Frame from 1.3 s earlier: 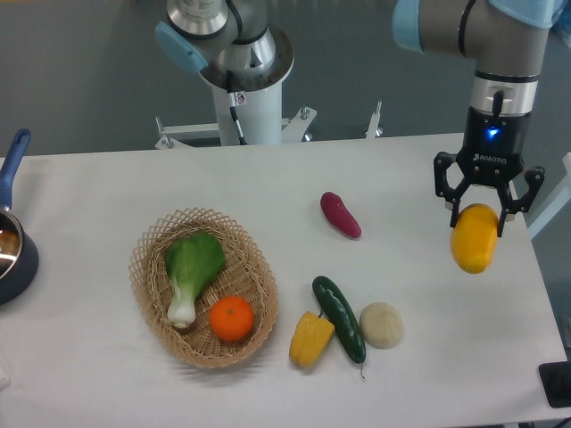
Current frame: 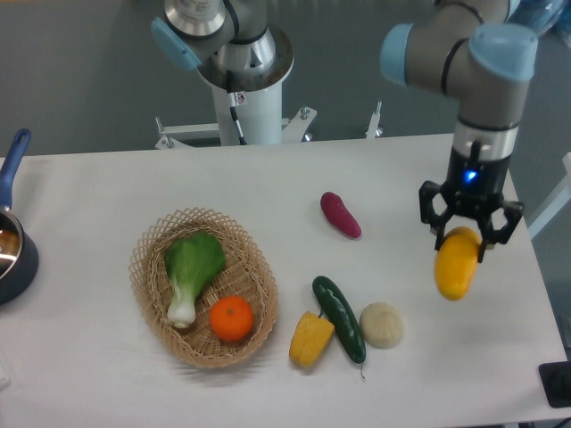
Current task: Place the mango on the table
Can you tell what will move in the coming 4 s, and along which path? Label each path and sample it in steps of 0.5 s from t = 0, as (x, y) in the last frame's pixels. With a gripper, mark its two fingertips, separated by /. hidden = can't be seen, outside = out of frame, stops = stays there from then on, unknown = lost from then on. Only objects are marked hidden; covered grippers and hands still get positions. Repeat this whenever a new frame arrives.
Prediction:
yellow mango: (456, 263) (421, 270) (399, 265) (389, 264) (382, 262) stops
gripper: (468, 259)/(448, 253) (427, 269)/(409, 262) (413, 260)/(399, 250) (401, 263)/(388, 253) (395, 261)/(379, 248) (396, 262)/(377, 247) (409, 264)/(372, 236) (444, 259)/(401, 233) (522, 243)/(465, 224)

